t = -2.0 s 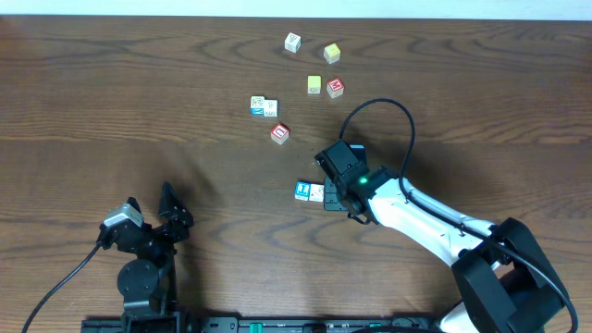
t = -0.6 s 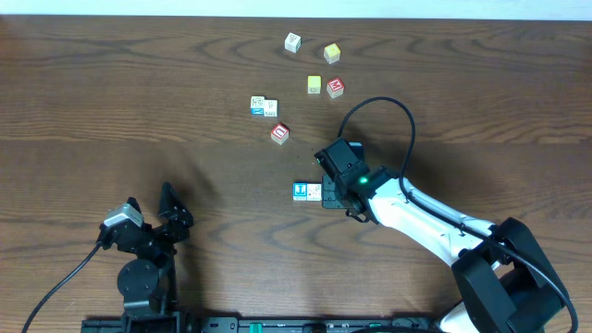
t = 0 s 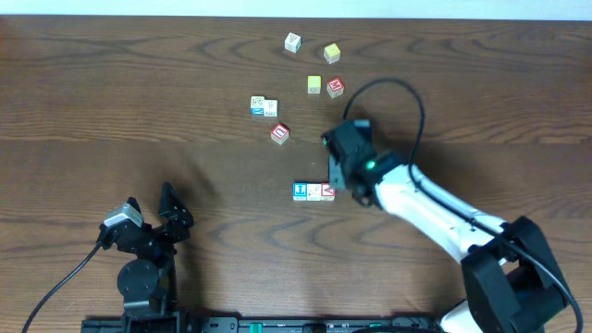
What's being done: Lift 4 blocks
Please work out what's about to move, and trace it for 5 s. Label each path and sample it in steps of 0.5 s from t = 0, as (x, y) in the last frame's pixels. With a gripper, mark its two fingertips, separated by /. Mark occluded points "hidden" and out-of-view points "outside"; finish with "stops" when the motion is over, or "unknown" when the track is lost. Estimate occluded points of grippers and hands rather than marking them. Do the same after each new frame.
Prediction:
robot's right gripper: (339, 167)/(358, 167) (325, 114)/(353, 111) (283, 116)/(311, 106) (270, 145)/(293, 128) (273, 148)/(292, 130) (272, 143)/(288, 127) (276, 134)/(284, 126) (275, 126)/(281, 120) (277, 146)/(285, 142) (251, 156)/(260, 152) (262, 154)/(272, 152)

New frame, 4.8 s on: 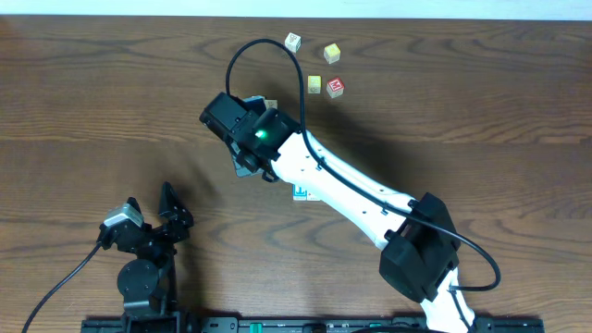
robot's right gripper: (258, 155)/(267, 152) (274, 164)/(283, 162) (302, 160)/(313, 158) (334, 163)/(345, 163) (303, 173)/(313, 173) (297, 175)/(306, 178) (283, 186)/(292, 186) stops

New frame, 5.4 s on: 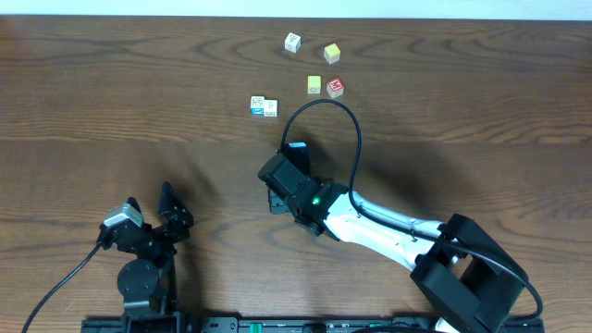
robot's left gripper: (135, 200)/(166, 184) (135, 200)/(166, 185) (135, 200)/(166, 184) (135, 200)/(166, 184) (135, 200)/(166, 184) (135, 200)/(166, 185) (121, 204)/(152, 185) (140, 190)/(176, 180) (168, 141)/(203, 133) (175, 174)/(209, 169) (146, 216)/(181, 210)
robot's right gripper: (276, 187)/(292, 185) (274, 187)/(294, 185) (277, 186)/(290, 185) (275, 186)/(291, 184) (273, 178)/(281, 176) (316, 149)/(317, 149) (388, 125)/(391, 125) (394, 138)/(397, 138) (420, 132)/(420, 132) (401, 179)/(401, 179) (408, 192)/(408, 192)

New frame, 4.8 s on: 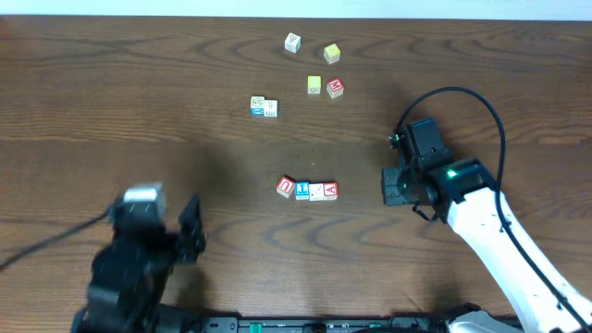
robot's left gripper: (155, 203)/(194, 200) (154, 189)/(181, 182) (210, 171)/(213, 171) (230, 182)/(232, 182) (248, 180)/(249, 180) (252, 178)/(253, 178) (253, 176)/(254, 176) (259, 183)/(260, 183) (269, 184)/(270, 184) (273, 184)/(274, 184) (273, 180)/(274, 180)
robot's right gripper: (397, 185)/(397, 185) (420, 176)/(422, 176) (402, 177)/(402, 177) (388, 184)/(388, 184) (382, 178)/(382, 178) (374, 183)/(374, 183) (366, 185)/(366, 185) stops

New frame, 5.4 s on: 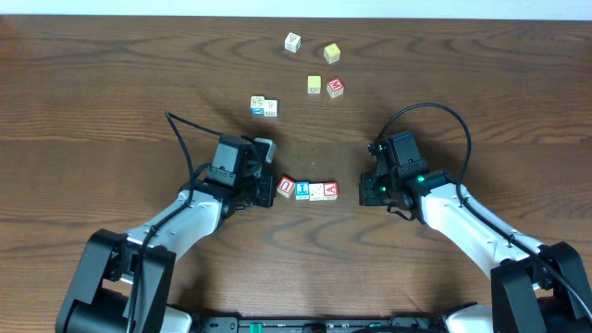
robot's left gripper: (275, 184)/(276, 184) (283, 189)/(284, 189) (282, 191)/(283, 192) (281, 192)/(282, 192) (280, 193)/(281, 193) (279, 191)/(280, 191) (279, 189)/(281, 190) (279, 189)/(280, 189) (279, 189)/(280, 190) stops
robot's right gripper: (365, 188)/(365, 188) (365, 188)/(365, 188) (360, 186)/(360, 186) (358, 186)/(358, 186) (361, 188)/(361, 188) (361, 187)/(361, 187) (356, 188)/(356, 188) (341, 191)/(341, 191) stops

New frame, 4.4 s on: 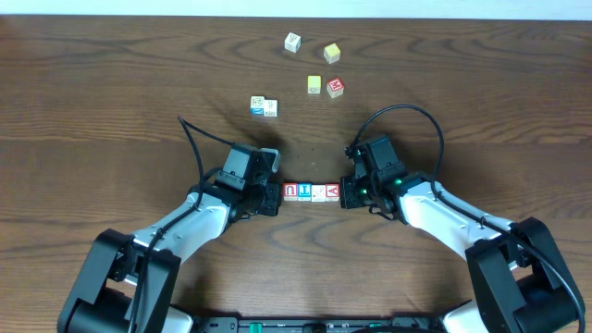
robot's left gripper: (277, 196)/(278, 196) (277, 194)/(279, 194) (280, 195)/(282, 195) (281, 196)/(283, 196) (278, 200)/(279, 200) (269, 201)/(270, 201) (266, 200)/(267, 200) (264, 200)/(266, 200) (264, 196)/(265, 196) (265, 193)/(266, 193) (267, 191)/(268, 191)
robot's right gripper: (343, 190)/(343, 190) (344, 190)/(344, 190) (344, 189)/(344, 189) (341, 189)/(341, 189) (345, 193)/(345, 193) (351, 196)/(351, 196) (355, 192)/(355, 192) (356, 188)/(356, 188) (357, 187)/(357, 187) (354, 186)/(354, 186) (352, 187)/(352, 187)

